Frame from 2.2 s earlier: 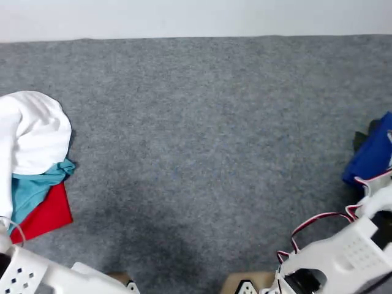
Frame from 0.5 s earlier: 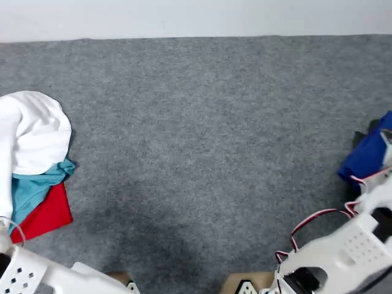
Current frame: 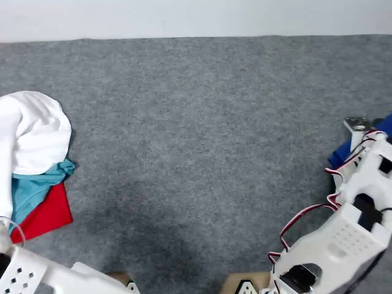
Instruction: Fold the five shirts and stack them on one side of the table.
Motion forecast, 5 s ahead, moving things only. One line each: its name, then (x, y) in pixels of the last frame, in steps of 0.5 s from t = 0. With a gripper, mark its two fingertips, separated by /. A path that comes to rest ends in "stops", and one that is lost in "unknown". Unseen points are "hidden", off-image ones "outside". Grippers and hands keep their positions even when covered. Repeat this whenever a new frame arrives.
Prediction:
blue shirt: (370, 163) (370, 164) (370, 164) (370, 164) (371, 164) (370, 166) (369, 168) (369, 169) (367, 172) stops
right gripper: (356, 170)/(365, 171) (373, 167)/(388, 169) (373, 169)/(388, 171) outside outside (382, 178)/(390, 181) (375, 176)/(382, 178) (369, 171)/(377, 173) (354, 171)/(361, 173) (348, 164)/(355, 166) (341, 159)/(348, 161)

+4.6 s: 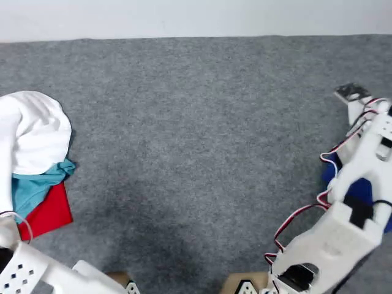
white shirt: (29, 140) (29, 140) (29, 140) (29, 140) (29, 140) (29, 140) (28, 133) (32, 117) (59, 105) (107, 120) (154, 134)
left gripper: outside outside outside outside (10, 187)/(0, 195) (23, 179)/(2, 177) (15, 159)/(2, 158) (16, 127)/(10, 128) (37, 109)/(30, 109) (56, 136)/(47, 135) (75, 163)/(64, 161)
right gripper: (348, 162)/(355, 164) (339, 159)/(346, 161) (325, 175)/(332, 177) (340, 201)/(347, 203) (341, 210)/(348, 212) (341, 211)/(348, 213) (341, 211)/(348, 213) (341, 211)/(348, 213) (337, 210)/(344, 212) (327, 207)/(335, 208) (318, 204)/(325, 205)

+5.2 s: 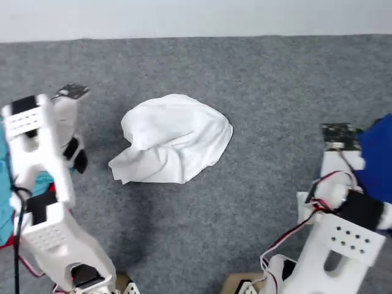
white shirt: (173, 140) (173, 140) (173, 140) (173, 140) (173, 140) (174, 140) (173, 133) (162, 119) (147, 114) (133, 109) (115, 112)
left gripper: (83, 173)/(71, 171) (104, 178)/(93, 173) (134, 179)/(119, 171) (141, 184)/(128, 177) (141, 184)/(133, 180) (147, 177)/(141, 175) (158, 140)/(153, 139) (147, 101)/(141, 100) (114, 83)/(109, 84) (82, 66)/(77, 68) (56, 52)/(51, 55)
right gripper: (314, 203)/(322, 203) (296, 204)/(303, 204) (292, 205)/(300, 204) (292, 205)/(300, 204) (292, 205)/(300, 204) (292, 205)/(300, 204) (292, 205)/(300, 204) (290, 205)/(297, 204) (277, 205)/(284, 204) (264, 206)/(271, 204) (254, 206)/(260, 203)

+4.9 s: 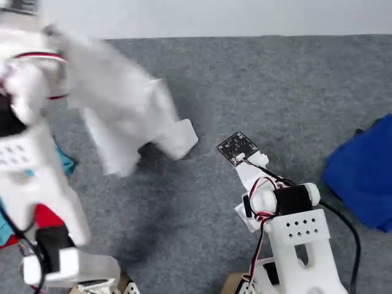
white shirt: (121, 105) (94, 136) (83, 151) (82, 155) (81, 156) (81, 157) (84, 157) (89, 156) (183, 124) (248, 143) (251, 148)
left gripper: (56, 52)/(51, 55) outside outside outside outside outside outside outside outside (23, 210)/(0, 227) (12, 222)/(0, 252)
right gripper: (254, 206)/(260, 203) (254, 206)/(260, 203) (231, 194)/(239, 188) (194, 174)/(203, 163) (167, 170)/(175, 156) (142, 170)/(149, 153) (143, 156)/(147, 149) (153, 127)/(157, 122) (222, 83)/(227, 80) (289, 107)/(309, 98) (276, 123)/(296, 118)

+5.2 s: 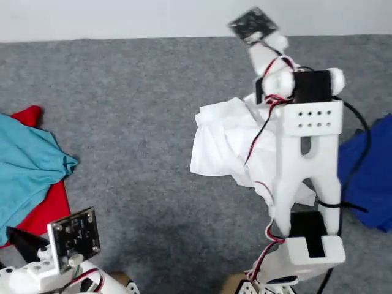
white shirt: (251, 150) (251, 151) (250, 151) (238, 148) (193, 149) (153, 159) (131, 174) (124, 181) stops
left gripper: (7, 227)/(0, 262) (11, 228)/(0, 257) (14, 230)/(1, 252) (15, 230)/(2, 249) (14, 231)/(2, 251) (10, 236)/(1, 256) (12, 239)/(2, 256) (14, 238)/(3, 255) (21, 235)/(7, 249) (26, 230)/(12, 240) (30, 227)/(8, 236)
right gripper: (268, 129)/(288, 126) (278, 157)/(300, 154) (273, 171)/(287, 170) (250, 168)/(256, 166) (161, 172)/(166, 167) (105, 204)/(109, 197) (94, 206)/(98, 194) (119, 171)/(129, 151) (179, 147)/(195, 135) (192, 168)/(200, 149) (183, 177)/(188, 155)

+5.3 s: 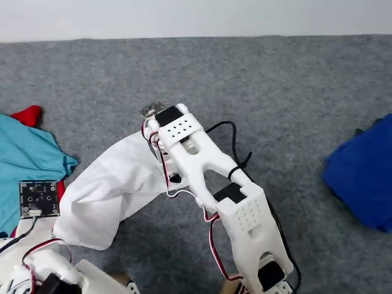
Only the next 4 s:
white shirt: (124, 181) (124, 181) (125, 179) (140, 174) (147, 173) (147, 173) (144, 172) (148, 169) (152, 166)
left gripper: (32, 225)/(6, 233) (34, 225)/(10, 231) (37, 224)/(13, 228) (69, 221)/(40, 214) (118, 214)/(101, 214) (131, 221)/(116, 211) (122, 184)/(110, 177) (123, 190)/(110, 181) (124, 197)/(109, 186)
right gripper: (177, 183)/(181, 158) (176, 182)/(179, 175) (193, 157)/(197, 153) (225, 138)/(230, 135) (236, 135)/(241, 132) (237, 137)/(242, 135) (242, 137)/(247, 135) (246, 137)/(251, 134) (250, 137)/(255, 134)

